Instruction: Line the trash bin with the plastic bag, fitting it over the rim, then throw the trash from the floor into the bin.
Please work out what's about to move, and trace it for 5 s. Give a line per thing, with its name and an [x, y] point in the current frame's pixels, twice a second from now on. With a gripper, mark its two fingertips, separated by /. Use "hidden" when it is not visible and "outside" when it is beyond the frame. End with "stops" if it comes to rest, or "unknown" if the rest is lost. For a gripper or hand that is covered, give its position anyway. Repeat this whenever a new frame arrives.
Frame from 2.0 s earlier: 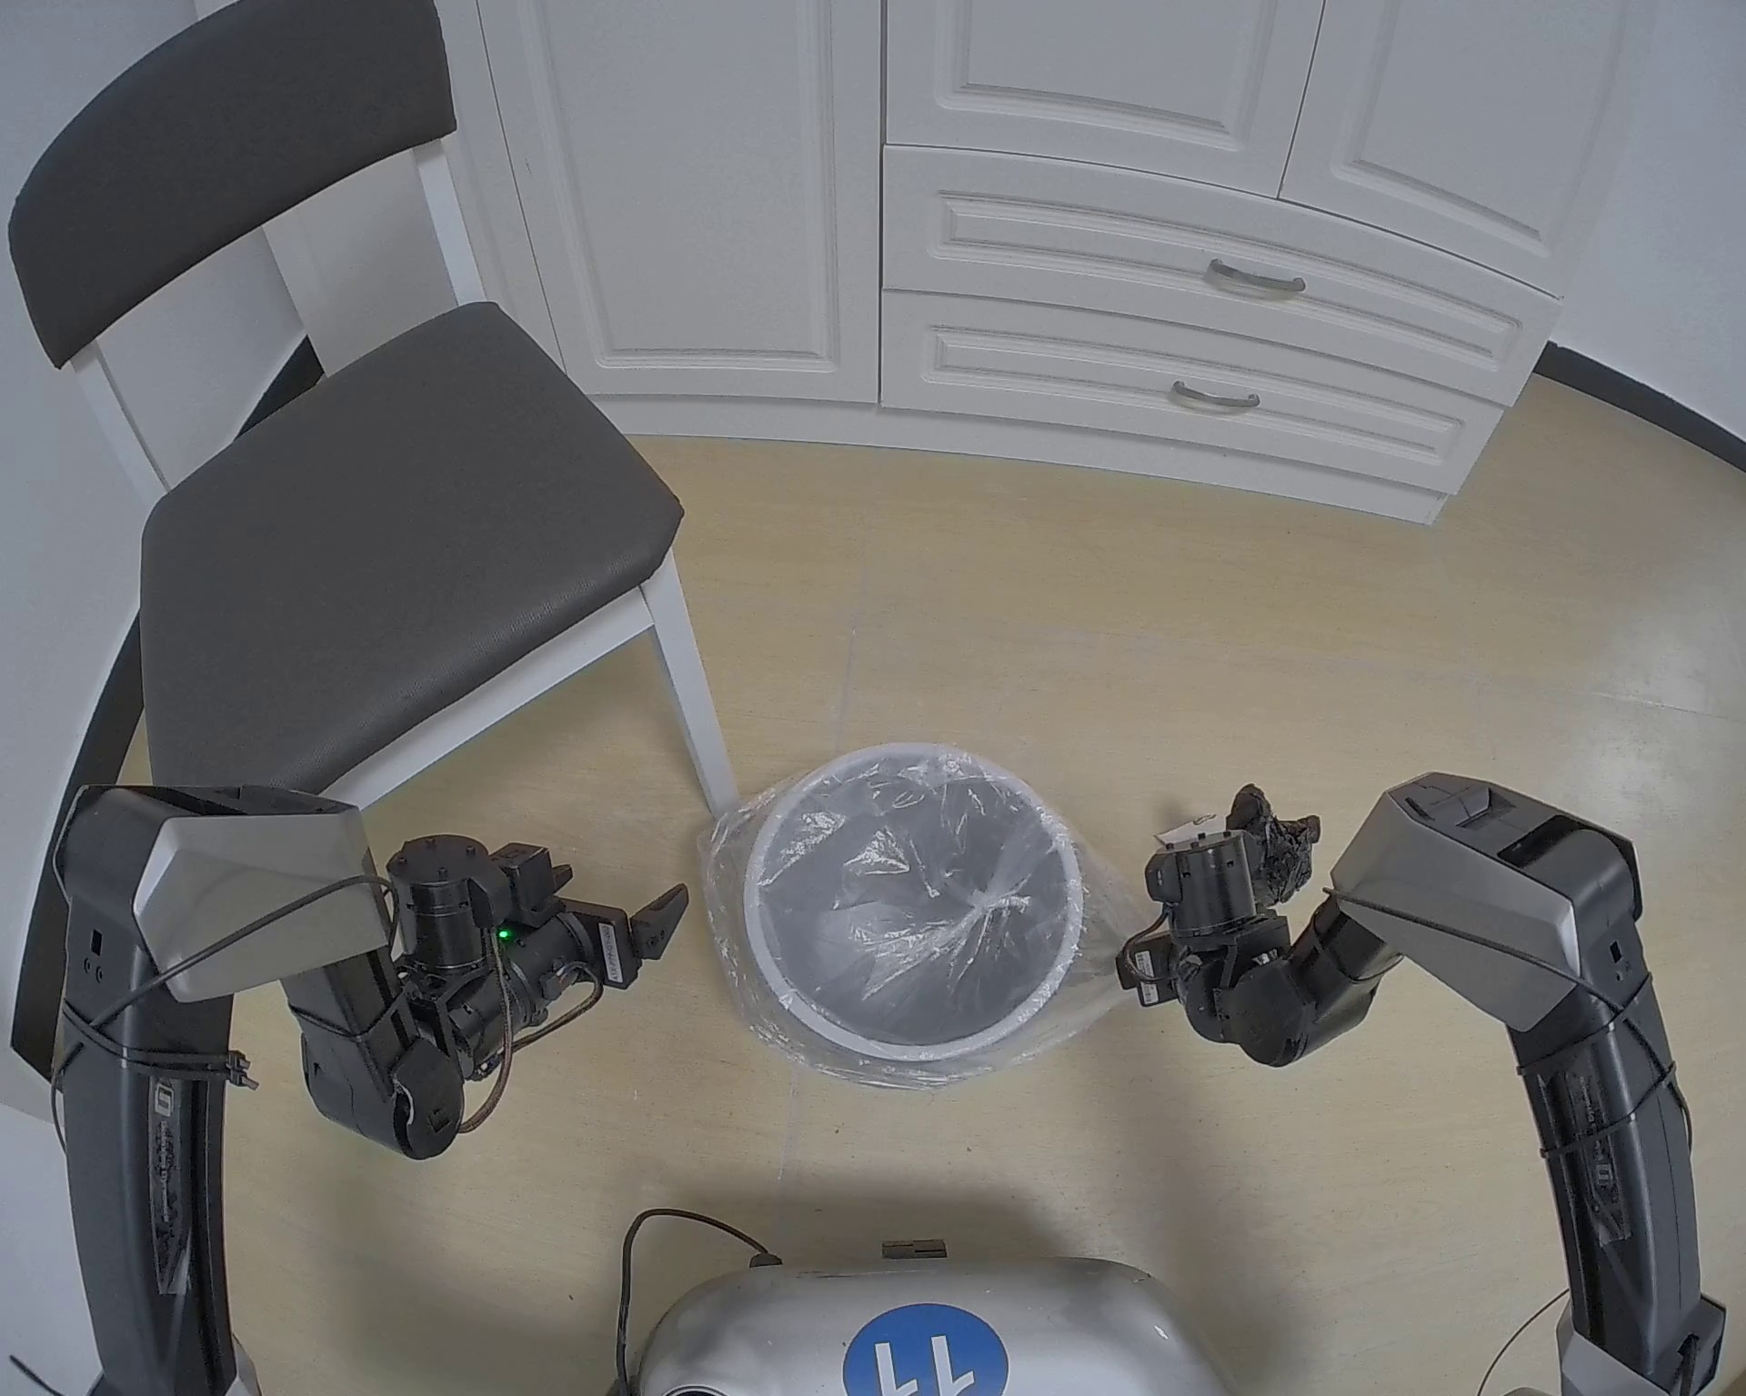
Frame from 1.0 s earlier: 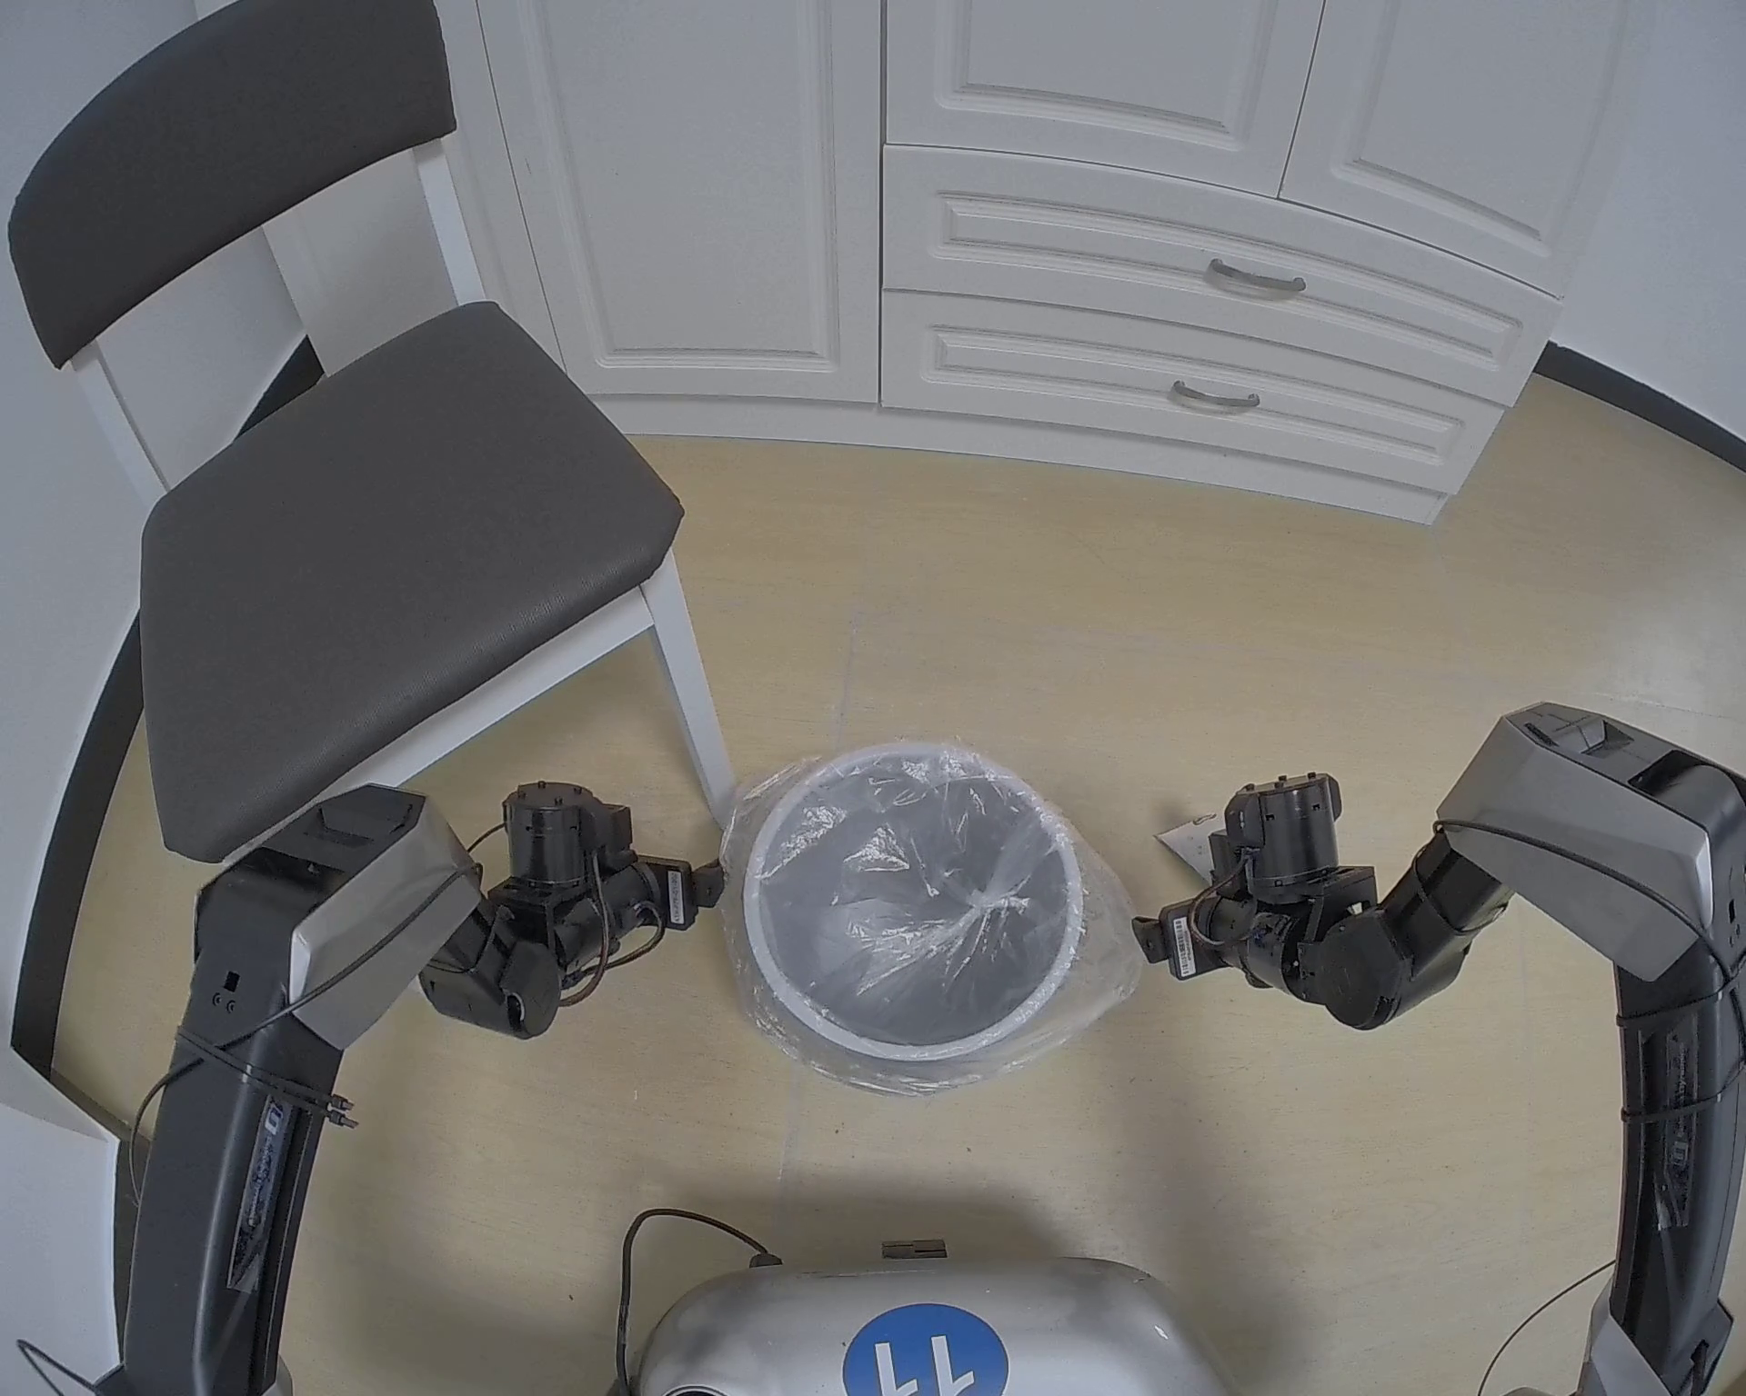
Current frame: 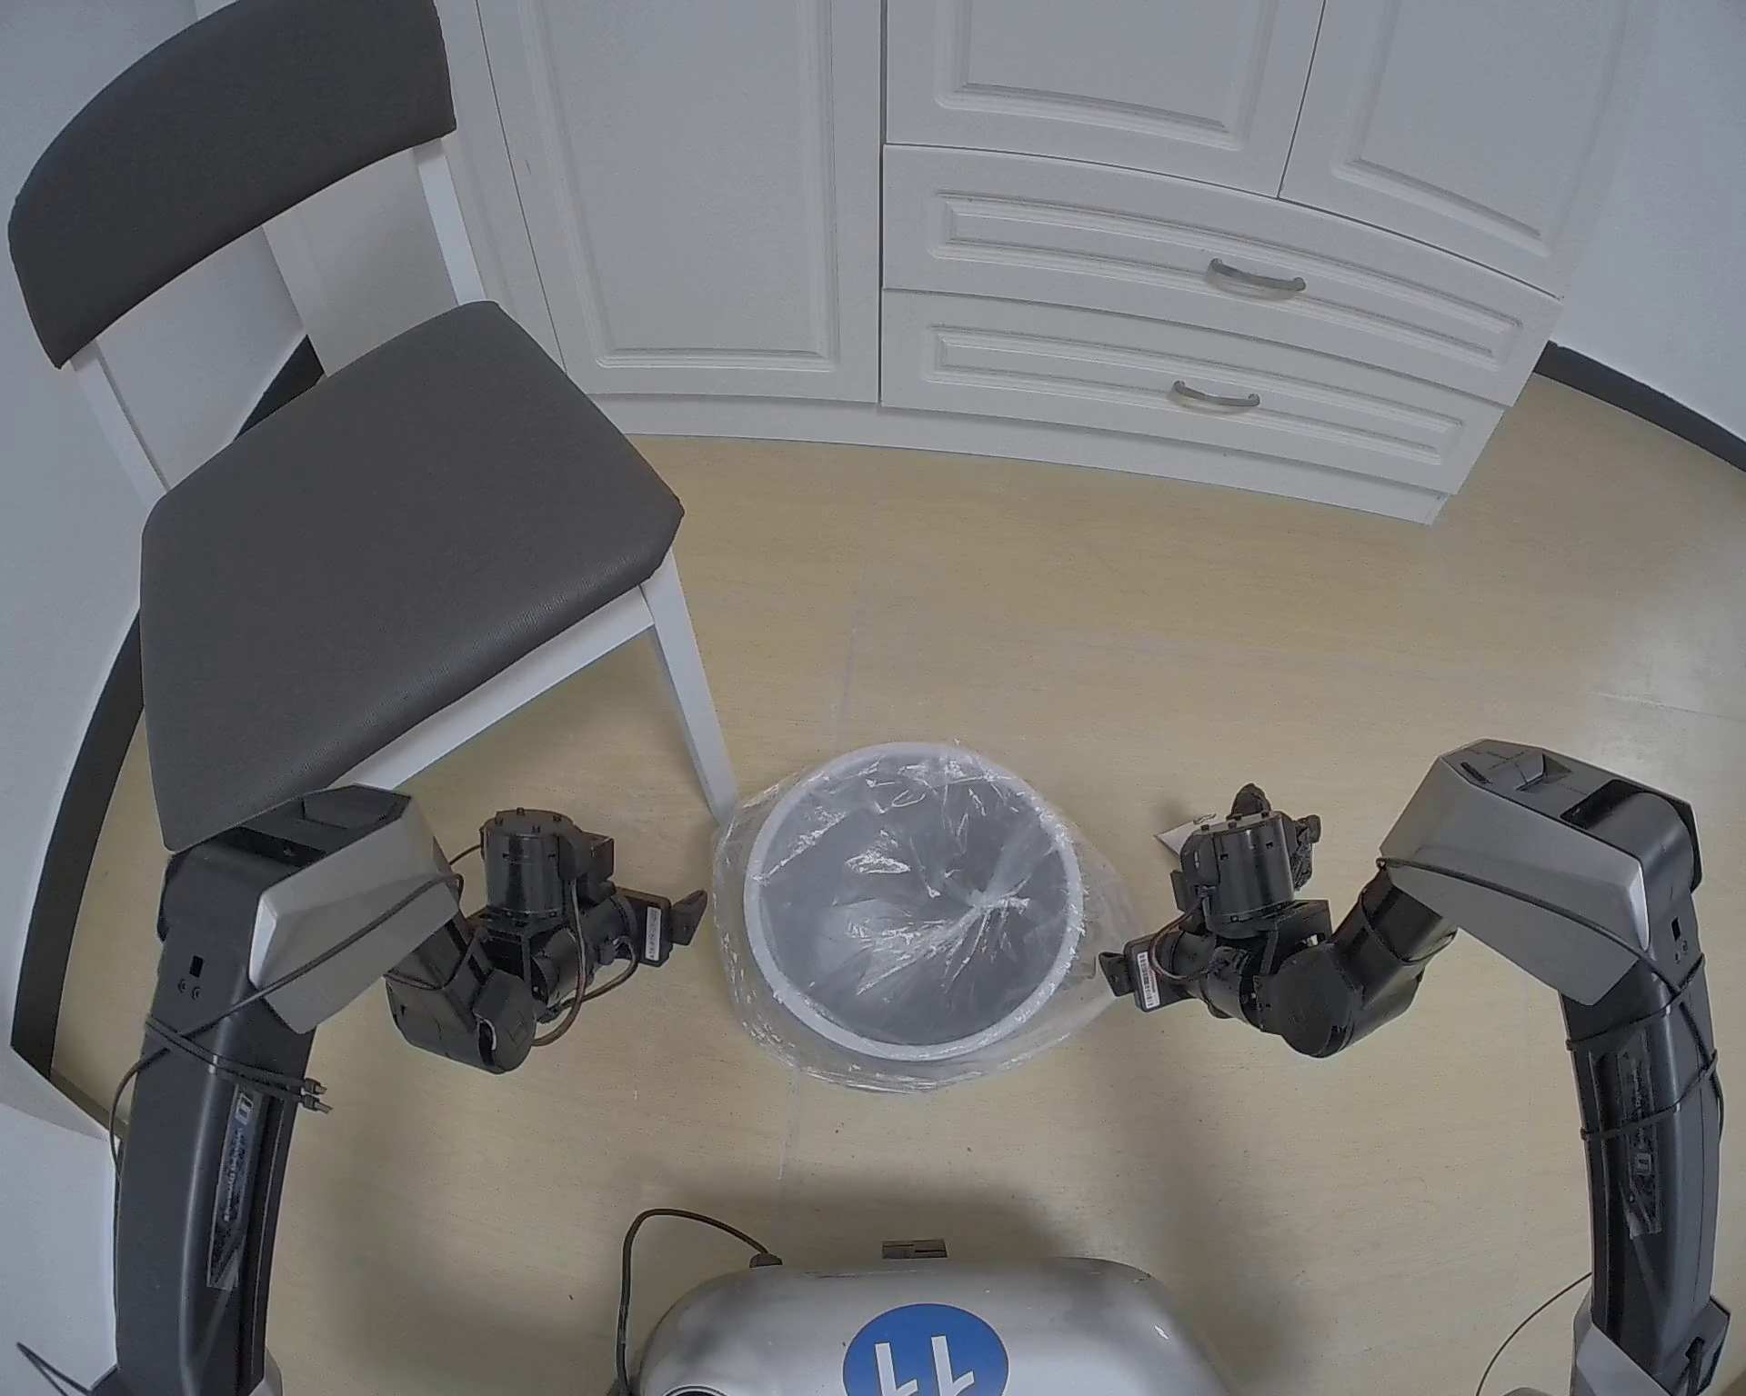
robot's left gripper: [594, 876]/[697, 899] [622, 818]/[729, 848] [646, 855]/[748, 884] [662, 856]/[767, 874] [667, 860]/[772, 879] [650, 874]/[755, 892] [630, 872]/[735, 889] [601, 934]/[707, 975] [668, 954]/[765, 1012] [666, 904]/[758, 956] [662, 893]/[753, 943]
robot's right gripper: [1112, 956]/[1218, 921] [1113, 956]/[1218, 921] [1109, 958]/[1214, 923] [1035, 963]/[1142, 953] [1010, 976]/[1115, 979] [1032, 990]/[1138, 984] [1052, 983]/[1158, 974] [1064, 961]/[1171, 945] [1077, 959]/[1183, 939] [1085, 956]/[1190, 936] [1090, 955]/[1196, 935]

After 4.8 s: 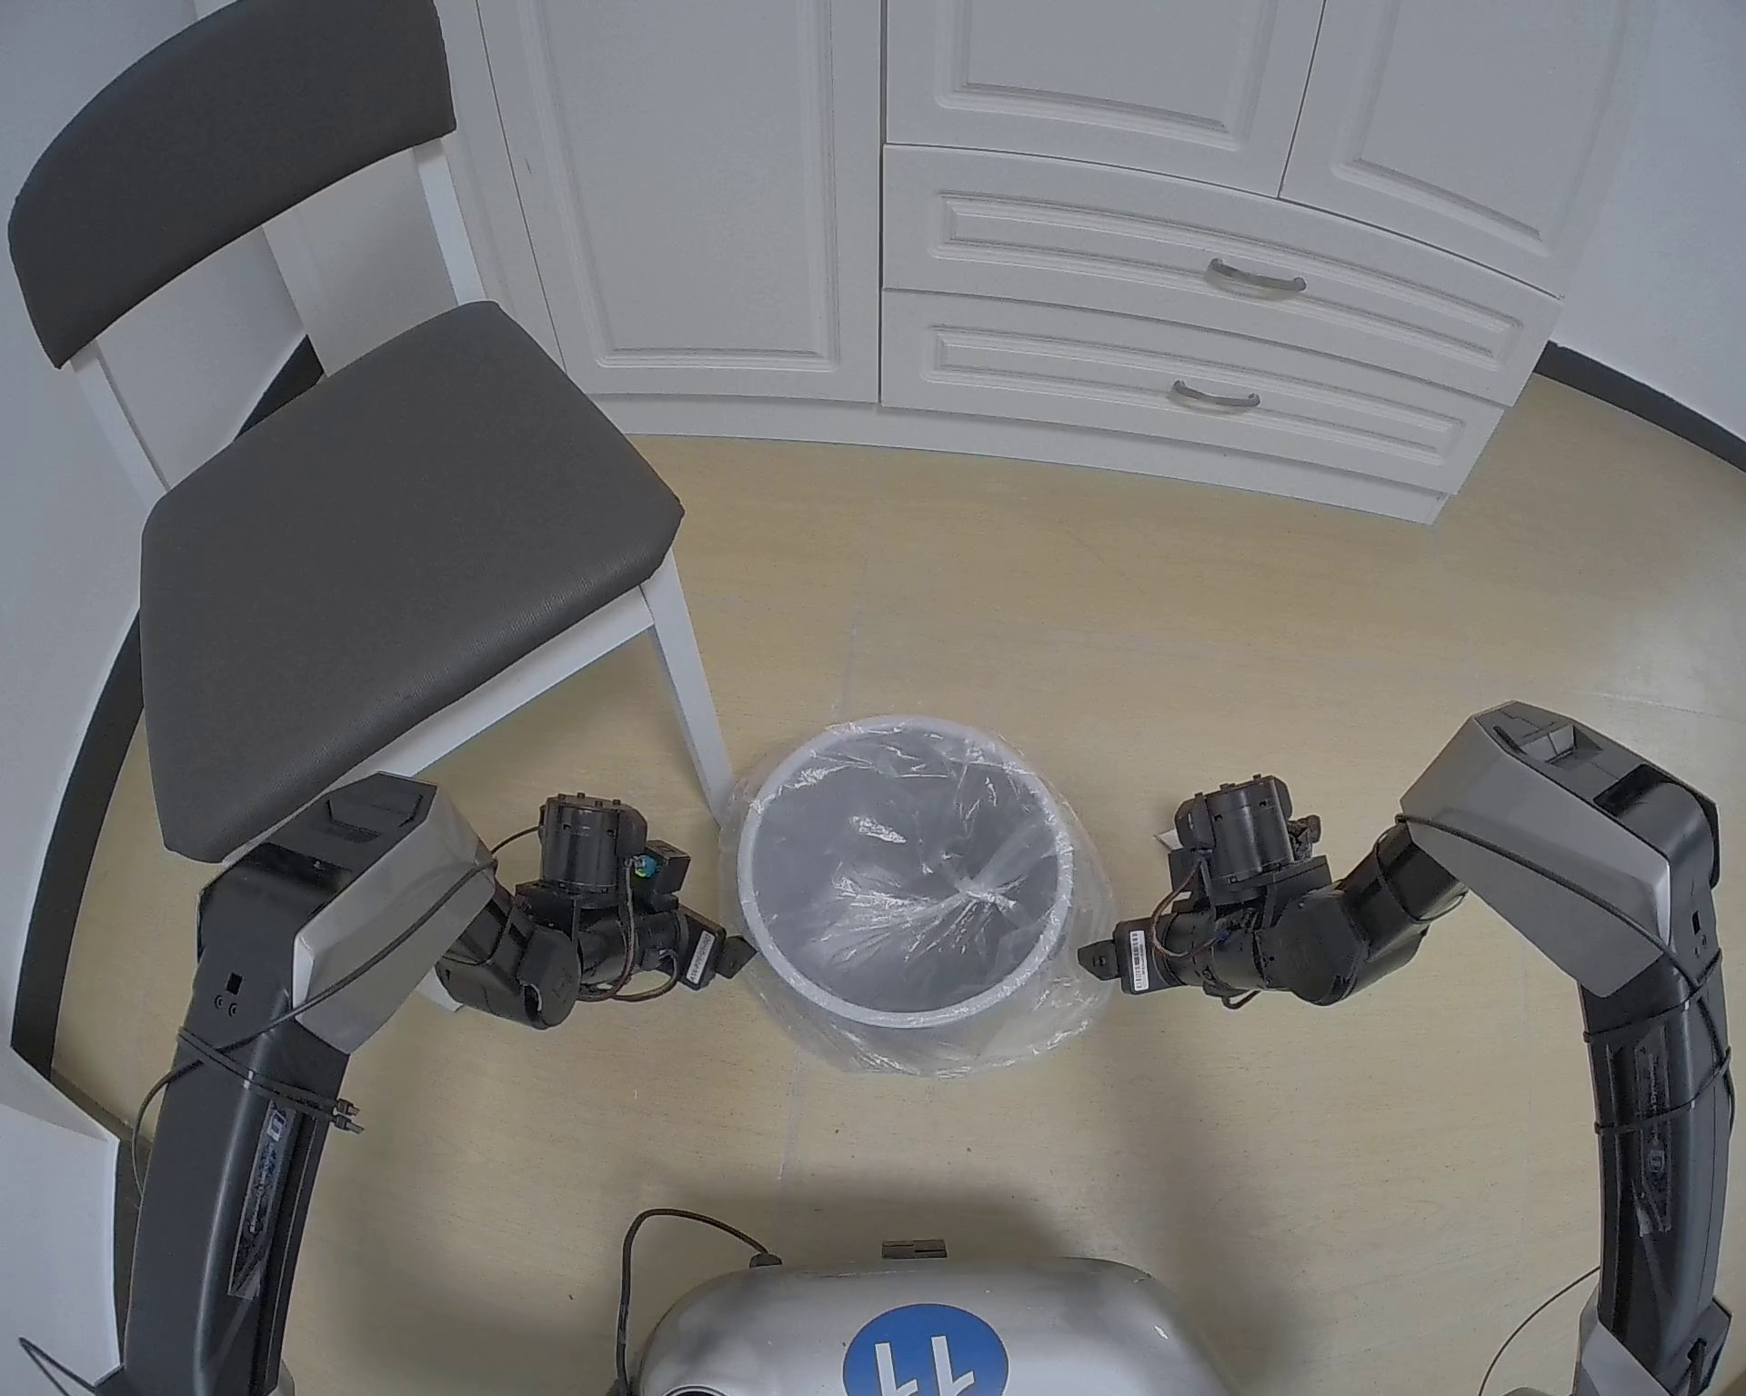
robot's left gripper: [662, 891]/[754, 940] [638, 912]/[733, 965] [577, 945]/[687, 1012] [489, 947]/[633, 1028] [302, 876]/[456, 945] [160, 610]/[315, 621] [100, 560]/[252, 543] [90, 561]/[244, 546] [89, 564]/[245, 558] [89, 566]/[246, 561] [97, 582]/[257, 586]
robot's right gripper: [1089, 955]/[1194, 935] [1097, 945]/[1203, 925] [1151, 895]/[1265, 845] [1300, 806]/[1424, 745] [1436, 692]/[1562, 646] [1560, 557]/[1685, 561] [1490, 646]/[1609, 660] [1373, 596]/[1477, 631] [1316, 683]/[1420, 693] [1273, 695]/[1372, 706] [1261, 752]/[1355, 761]

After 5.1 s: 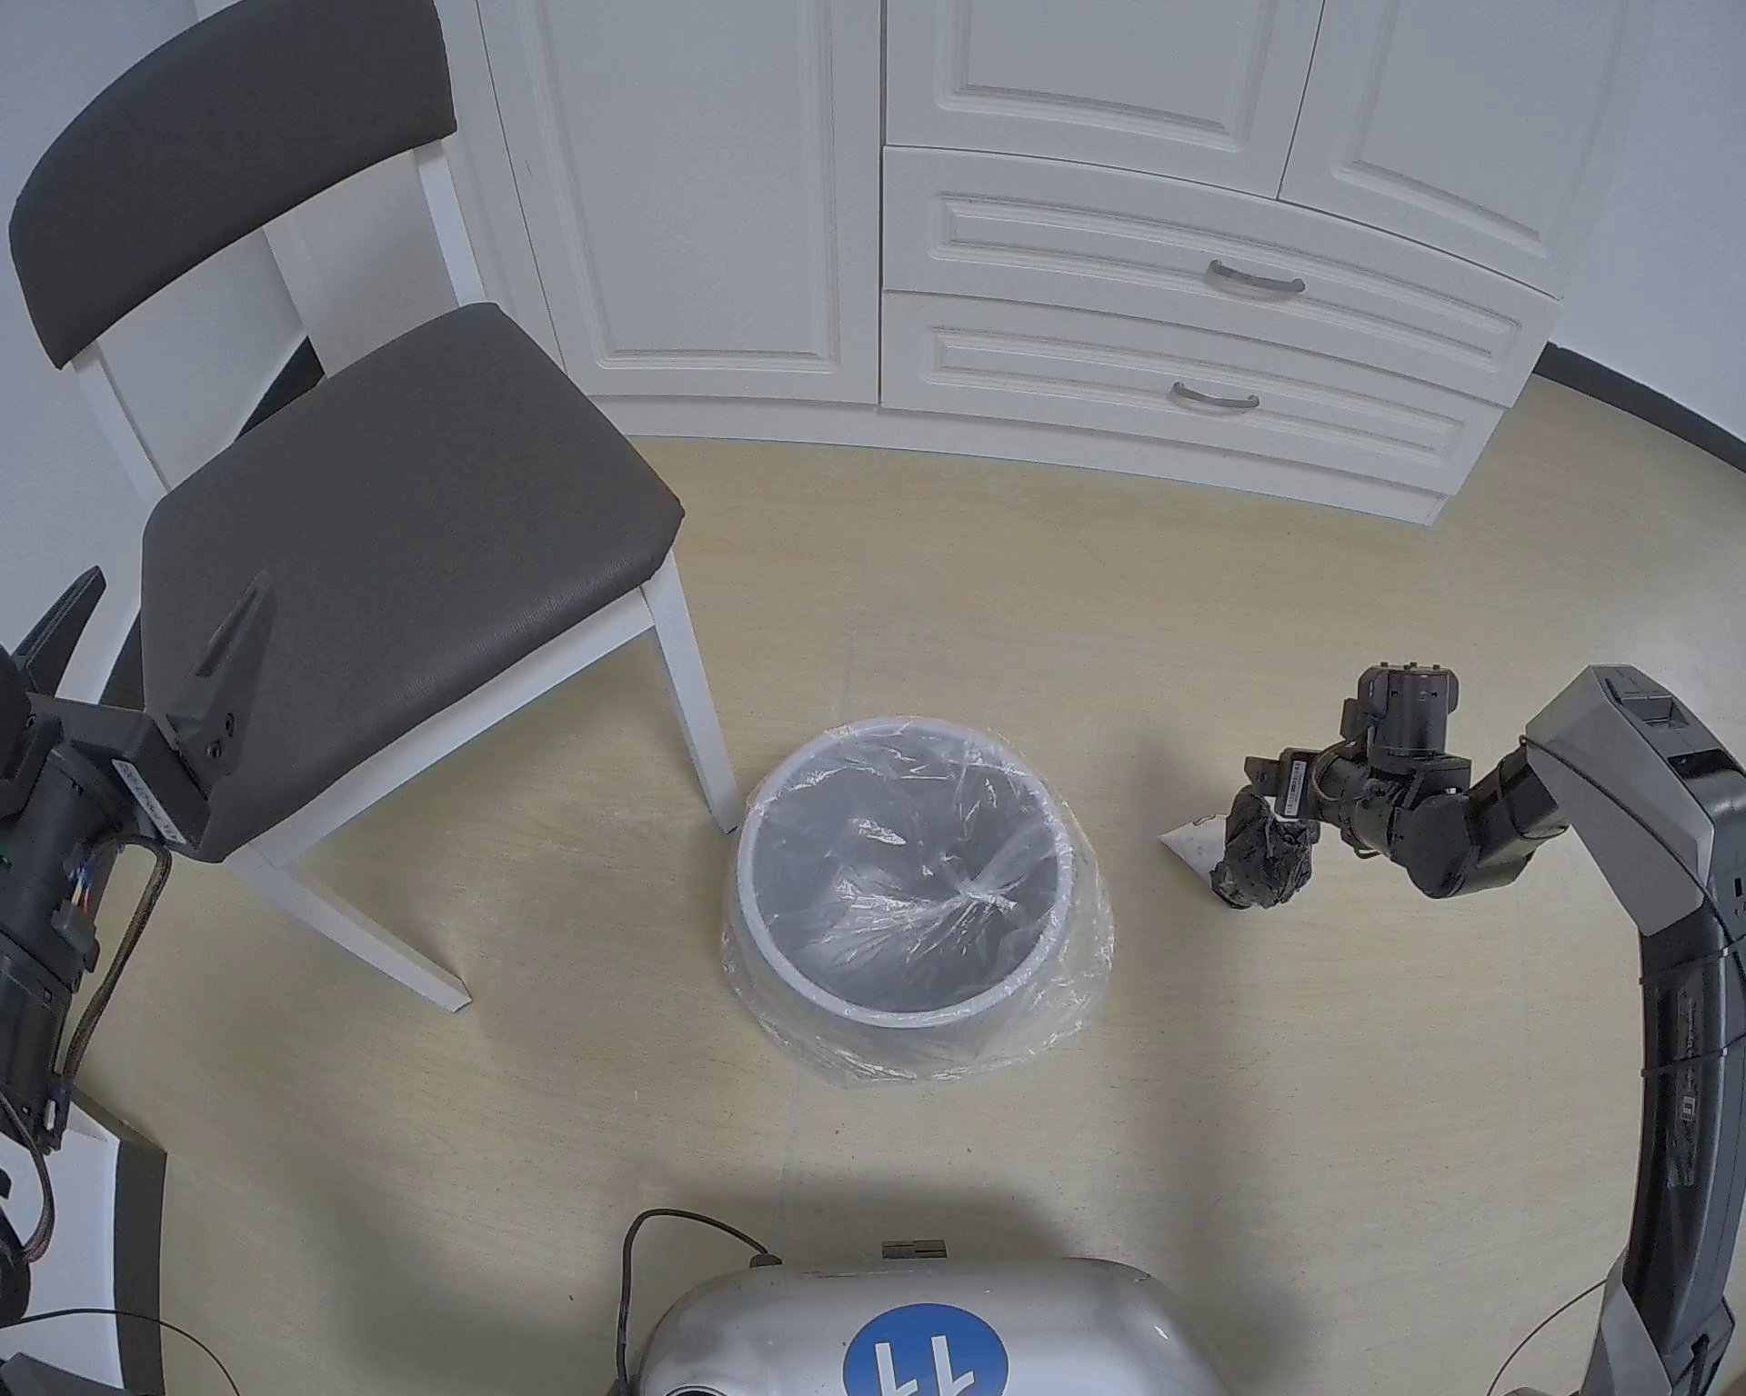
crumpled black and white trash: [1244, 851] [1244, 851] [1245, 852] [1247, 860] [1250, 864] [1267, 860] [1305, 833] [1365, 775] [1406, 741] [1379, 753] [1333, 676]
robot's left gripper: [100, 585]/[260, 590] [109, 592]/[270, 600] [117, 606]/[280, 619] [122, 610]/[285, 625] [124, 614]/[287, 630] [120, 614]/[286, 635] [129, 627]/[298, 660] [138, 644]/[308, 683] [137, 655]/[308, 704] [135, 655]/[306, 704] [158, 663]/[334, 722]
robot's right gripper: [1255, 764]/[1348, 772] [1230, 800]/[1321, 808] [1208, 819]/[1295, 830] [1207, 840]/[1292, 854] [1233, 852]/[1273, 858] [1256, 852]/[1264, 853] [1302, 833]/[1311, 833] [1375, 763]/[1386, 759] [1417, 738]/[1428, 730] [1385, 779]/[1397, 768] [1334, 743]/[1348, 732]

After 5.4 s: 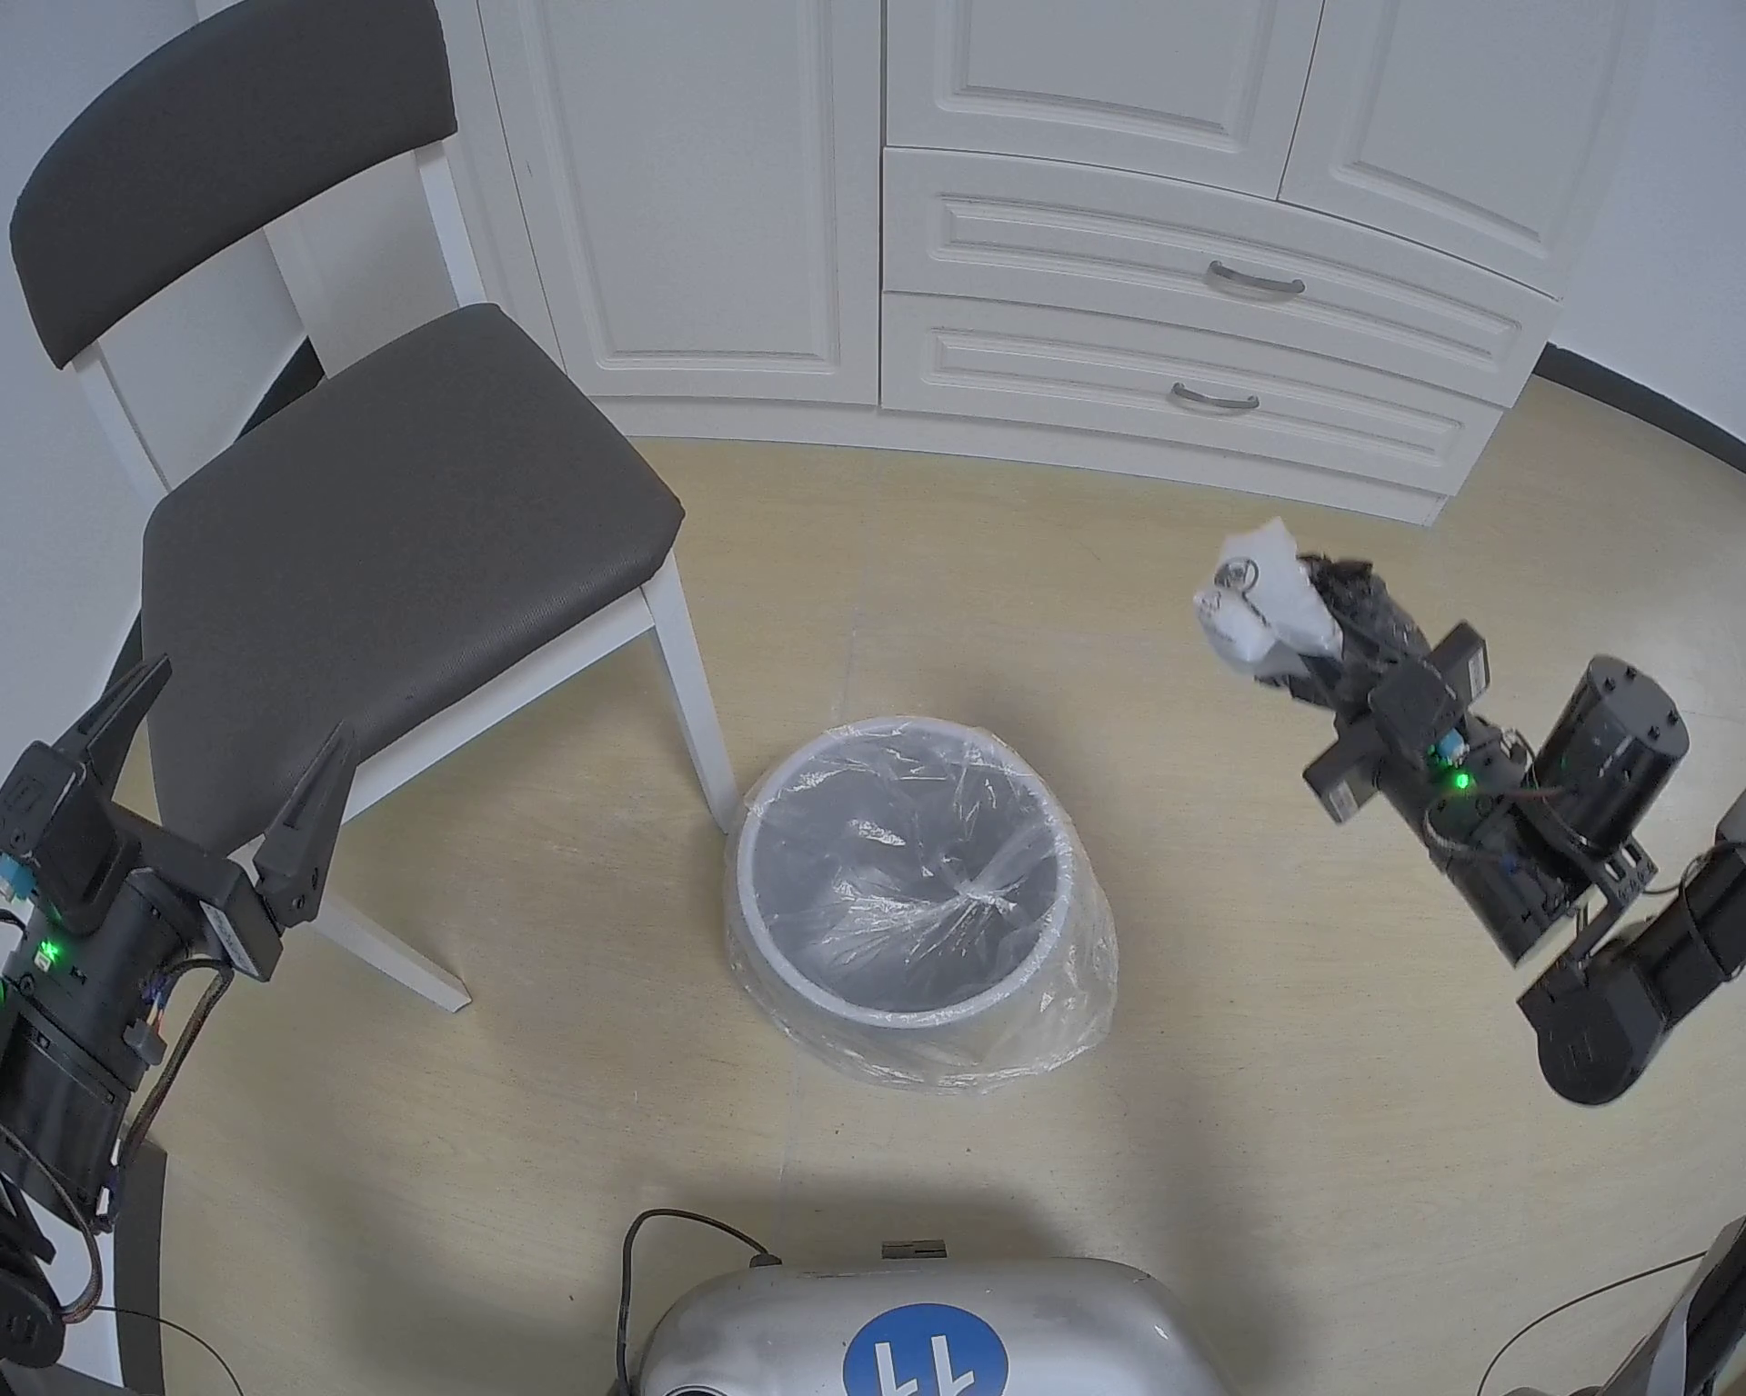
clear plastic bag: [919, 908] [919, 908] [919, 911] [919, 911] [919, 911] [919, 911] [920, 910] [922, 908] [922, 906] [907, 892] [887, 883]
crumpled black and white trash: [1296, 614] [1269, 543] [1069, 720] [974, 786] [926, 844] [913, 884] [919, 885] [919, 906] [930, 911] [909, 906] [862, 897]
robot's left gripper: [166, 671]/[343, 734] [170, 672]/[347, 735] [155, 643]/[328, 690] [155, 640]/[327, 692] [163, 648]/[336, 703] [167, 649]/[340, 702] [180, 663]/[352, 715] [197, 705]/[378, 820] [187, 741]/[370, 895] [157, 727]/[336, 865] [150, 722]/[327, 856]
robot's right gripper: [1297, 623]/[1310, 611] [1265, 555]/[1271, 540] [1070, 739]/[1067, 724] [966, 827]/[962, 813] [942, 877]/[936, 863] [915, 894]/[907, 881] [932, 881]/[926, 869] [936, 912]/[929, 901] [945, 908]/[938, 898] [930, 932]/[924, 922] [867, 912]/[862, 900]

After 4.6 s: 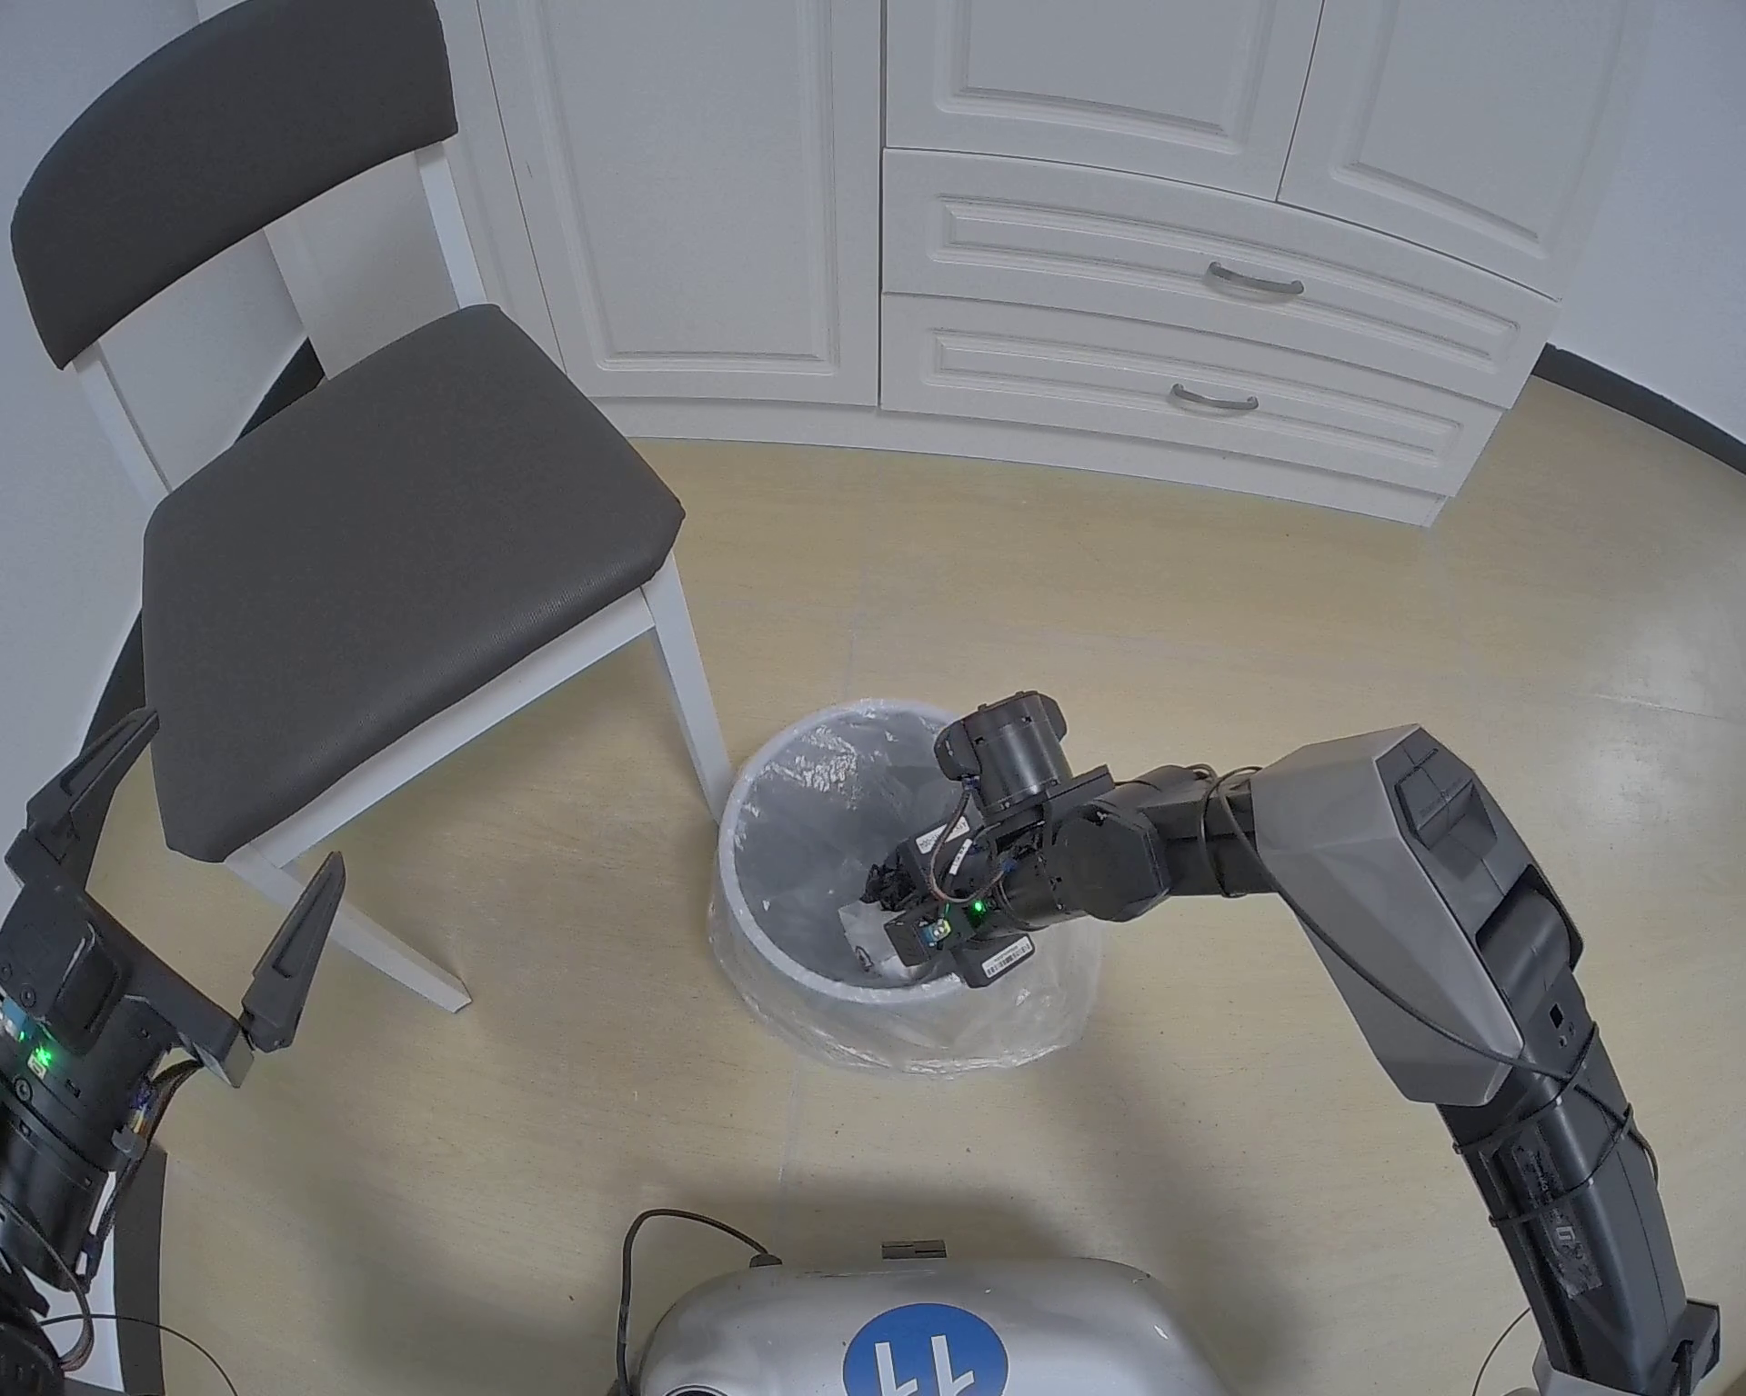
crumpled black and white trash: [903, 905] [861, 892] [860, 870] [877, 870] [894, 870] [901, 865] [905, 858] [909, 853] [911, 853] [908, 857] [895, 874]
robot's right gripper: [913, 921]/[907, 910] [863, 910]/[858, 898] [867, 871]/[862, 859] [883, 877]/[879, 865] [908, 933]/[865, 825] [897, 927]/[850, 805] [855, 883]/[813, 750] [905, 800]/[874, 662] [933, 749]/[914, 608] [964, 781]/[941, 646] [902, 869]/[871, 741]

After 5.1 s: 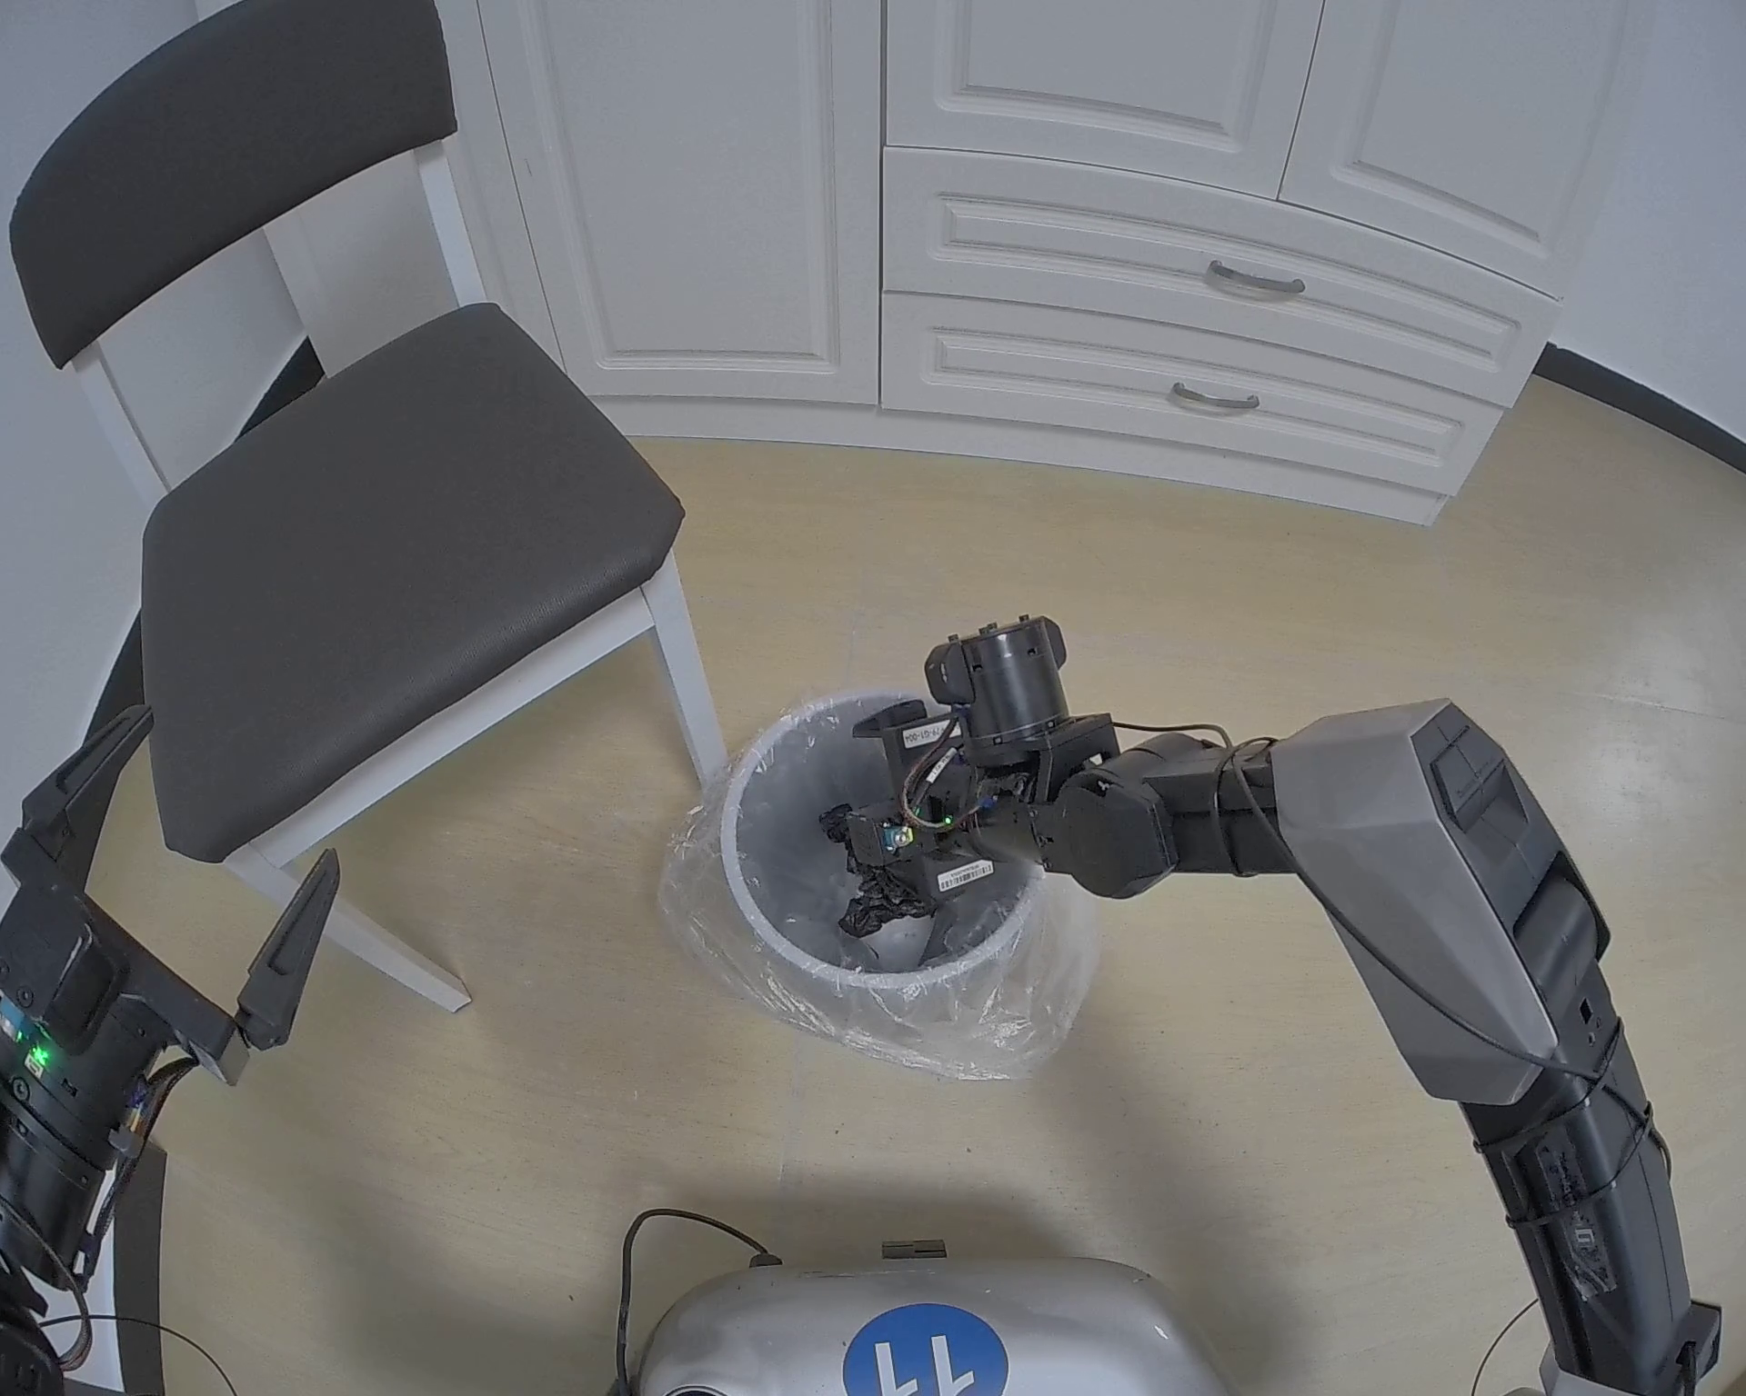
robot's left gripper: [147, 722]/[324, 857] [147, 724]/[324, 860] [128, 696]/[291, 773] [117, 650]/[252, 654] [50, 693]/[172, 680] outside/[100, 809] outside outside/[20, 1079] [11, 1115]/[124, 1168] [59, 1161]/[177, 1213] [75, 1169]/[198, 1231]
robot's right gripper: [895, 862]/[864, 733] [904, 734]/[887, 576] [1092, 703]/[1209, 563] [1466, 728]/[1592, 730] [1655, 807]/[1743, 842] outside outside outside outside outside [1700, 1116]/outside

